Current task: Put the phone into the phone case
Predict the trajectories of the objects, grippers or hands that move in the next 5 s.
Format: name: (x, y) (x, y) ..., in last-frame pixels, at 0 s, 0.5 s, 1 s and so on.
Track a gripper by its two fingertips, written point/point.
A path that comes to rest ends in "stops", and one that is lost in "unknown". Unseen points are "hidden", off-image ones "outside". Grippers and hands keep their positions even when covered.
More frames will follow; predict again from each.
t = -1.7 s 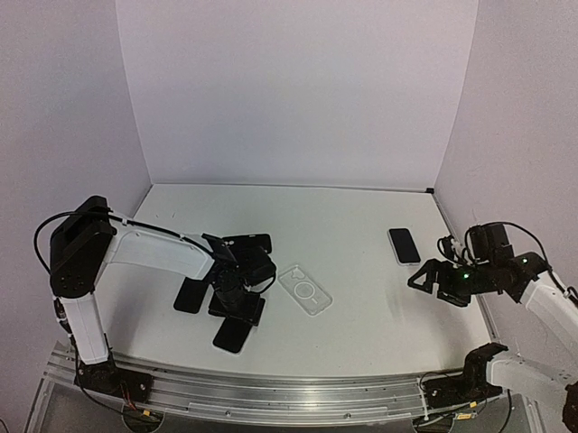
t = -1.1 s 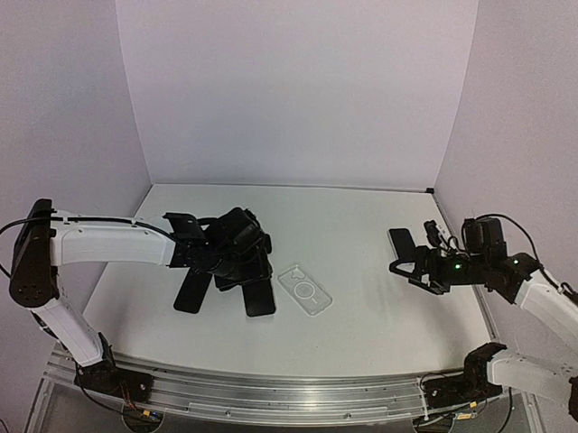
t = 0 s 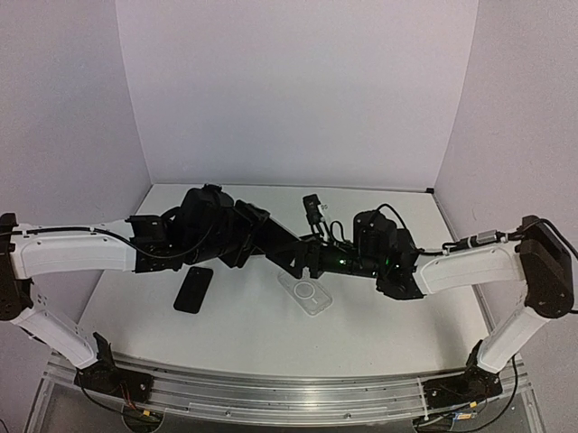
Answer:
black phone with light edge: (277, 244) (272, 245) (270, 245) (292, 248) (335, 260) (371, 282) (373, 289) (373, 290) (352, 289) (326, 281) (306, 277)
robot's left gripper: (254, 243)/(266, 215) (249, 244)/(258, 214) (247, 248)/(256, 217) (229, 258)/(248, 222) (234, 244)/(268, 234) (284, 256)/(302, 259) (288, 268)/(296, 271) (284, 274)/(284, 274) (264, 291)/(271, 291) (243, 277)/(279, 272) (245, 274)/(272, 261)
robot's right gripper: (268, 252)/(284, 246) (256, 250)/(267, 245) (259, 248)/(259, 248) (268, 257)/(269, 257) (327, 266)/(328, 267) (368, 287)/(369, 287) (370, 293)/(371, 294) (369, 295)/(370, 296) (348, 294)/(349, 295) (323, 280)/(324, 280) (306, 280)/(306, 280)

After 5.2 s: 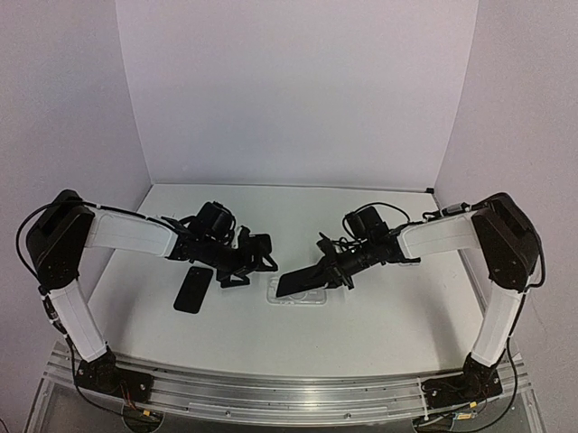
black phone with light edge: (303, 280) (304, 281) (302, 283) (300, 283) (301, 283) (304, 285) (304, 287) (307, 290) stops
robot's left gripper: (249, 281)/(276, 268) (257, 285)/(283, 273) (264, 286)/(289, 274) (270, 283)/(294, 270) (270, 284)/(295, 270) (271, 288)/(298, 276) (271, 288)/(298, 275) (274, 293)/(303, 283) (276, 296)/(304, 287) (276, 297)/(305, 287) (272, 294)/(294, 288)
robot's right gripper: (305, 282)/(306, 283) (305, 285)/(305, 286) (303, 286)/(304, 287) (301, 286)/(302, 287) (305, 286)/(308, 289) (310, 285)/(317, 292) (319, 282)/(332, 291) (325, 278)/(339, 286) (322, 281)/(336, 287) stops

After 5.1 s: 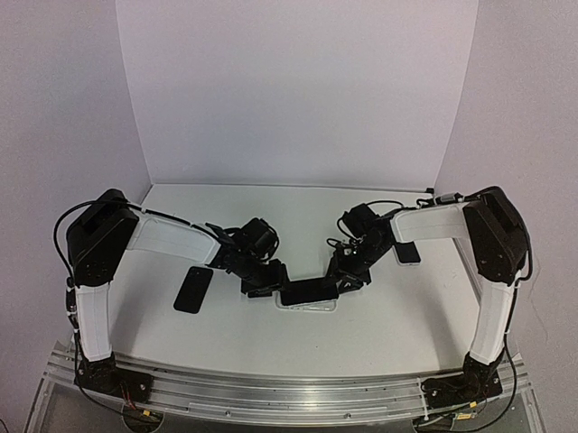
robot's right gripper: (324, 285)/(336, 290) (323, 283)/(335, 288) (323, 280)/(334, 286) (328, 284)/(340, 289) (329, 293)/(334, 295) (327, 294)/(331, 296) (326, 296)/(329, 297) (328, 302)/(331, 303) stops

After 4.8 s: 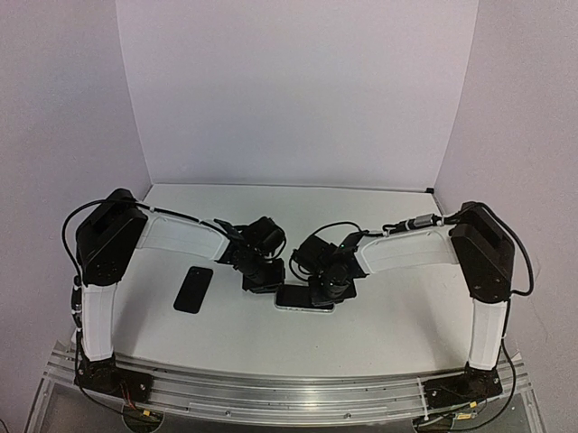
black phone with light edge: (304, 298) (304, 298) (304, 298) (304, 299) (304, 299) (305, 290) (338, 264) (365, 252) (378, 247) stops
clear phone case: (304, 299) (304, 299) (304, 299) (304, 300) (304, 300) (305, 291) (338, 265) (365, 253) (378, 248) stops
robot's left gripper: (275, 293)/(282, 292) (276, 293)/(281, 292) (272, 289)/(289, 289) (239, 235)/(277, 230) (172, 289)/(207, 277) (175, 287)/(211, 275) (182, 289)/(218, 277) (174, 283)/(207, 267) (170, 278)/(200, 261) (172, 281)/(203, 269) (203, 246)/(227, 239)
robot's right gripper: (326, 307)/(328, 306) (326, 302)/(331, 302) (315, 289)/(337, 285) (315, 302)/(326, 275) (308, 311)/(312, 282) (301, 302)/(306, 284) (329, 270)/(342, 261) (367, 248)/(386, 246) (360, 245)/(388, 245) (362, 242)/(391, 249) (363, 255)/(388, 265)

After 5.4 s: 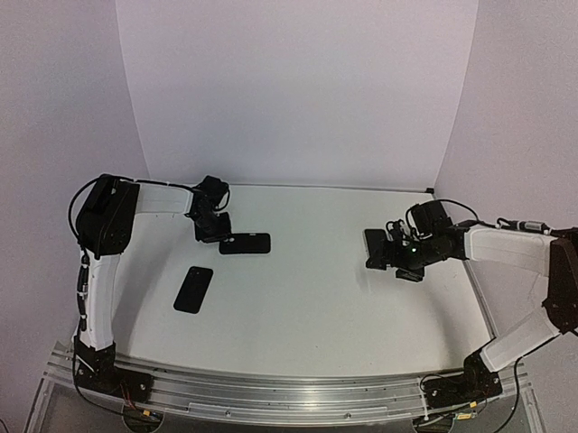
black phone case: (245, 244) (263, 264) (282, 284) (294, 296) stops
all-black phone: (193, 290) (193, 290) (193, 290) (193, 290) (193, 290) (193, 290) (193, 290) (193, 289) (196, 287) (204, 279) (221, 251)
robot's left gripper: (220, 240)/(225, 239) (227, 242)/(227, 242) (262, 277)/(263, 277) (247, 276)/(280, 279) (185, 274)/(219, 276) (175, 282)/(208, 283) (180, 284)/(211, 285) (183, 285)/(208, 286) (186, 283)/(210, 284) (189, 274)/(212, 270) (209, 252)/(227, 241)
robot's right gripper: (368, 264)/(393, 273) (375, 272)/(401, 280) (380, 279)/(405, 285) (380, 279)/(407, 288) (381, 276)/(408, 285) (381, 278)/(408, 286) (382, 279)/(408, 286) (383, 279)/(410, 287) (384, 278)/(411, 286) (383, 279)/(408, 287) (349, 258)/(363, 269)

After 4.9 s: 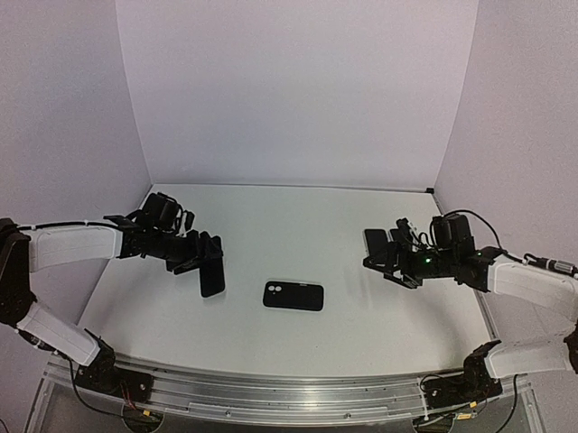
all-black phone: (211, 267) (238, 214) (247, 172) (240, 161) (247, 173) (255, 184) (246, 181) (240, 179) (239, 178) (233, 170) (225, 161)
robot's left gripper: (201, 263)/(221, 253) (244, 212)/(254, 204) (242, 162)/(243, 162) (234, 146)/(235, 153) (240, 158)/(242, 163) (247, 173)/(250, 174) (233, 170)/(238, 172) (233, 168)/(236, 171) (231, 164)/(233, 170) (227, 159)/(230, 167) (217, 158)/(219, 168)
robot's right gripper: (364, 263)/(382, 274) (300, 228)/(306, 243) (289, 204)/(286, 237) (279, 191)/(267, 228) (263, 173)/(248, 205) (249, 180)/(237, 210) (258, 197)/(247, 227) (257, 177)/(243, 208) (255, 175)/(241, 204) (246, 179)/(239, 194) (247, 166)/(247, 167)

